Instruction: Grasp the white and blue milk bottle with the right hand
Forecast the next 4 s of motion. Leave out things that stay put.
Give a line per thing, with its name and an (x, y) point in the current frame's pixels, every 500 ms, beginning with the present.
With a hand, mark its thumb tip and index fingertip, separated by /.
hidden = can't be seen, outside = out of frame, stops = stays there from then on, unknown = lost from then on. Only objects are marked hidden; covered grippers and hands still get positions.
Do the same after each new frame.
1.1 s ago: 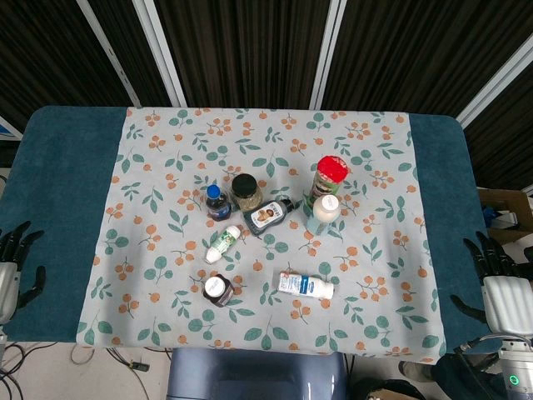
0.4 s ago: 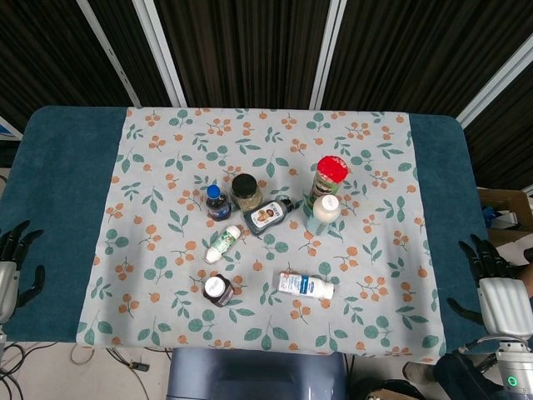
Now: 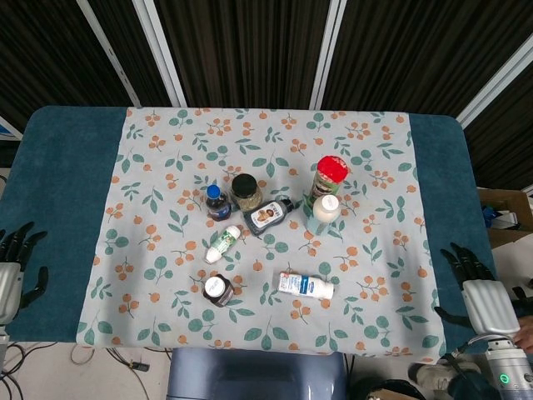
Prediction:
white and blue milk bottle: (306, 286) (306, 286) (306, 286) (306, 286) (306, 286) (306, 286) (306, 286) (310, 278) (328, 254)
left robot hand: (44, 268)/(47, 233) (41, 267)/(42, 231) (39, 267)/(40, 231) stops
right robot hand: (435, 308)/(441, 250) (389, 318)/(381, 258) (338, 322)/(325, 265) (301, 310)/(286, 257) (295, 308)/(280, 261) (295, 303)/(283, 265) (298, 297)/(290, 270) (307, 288)/(301, 260) (331, 262)/(330, 232)

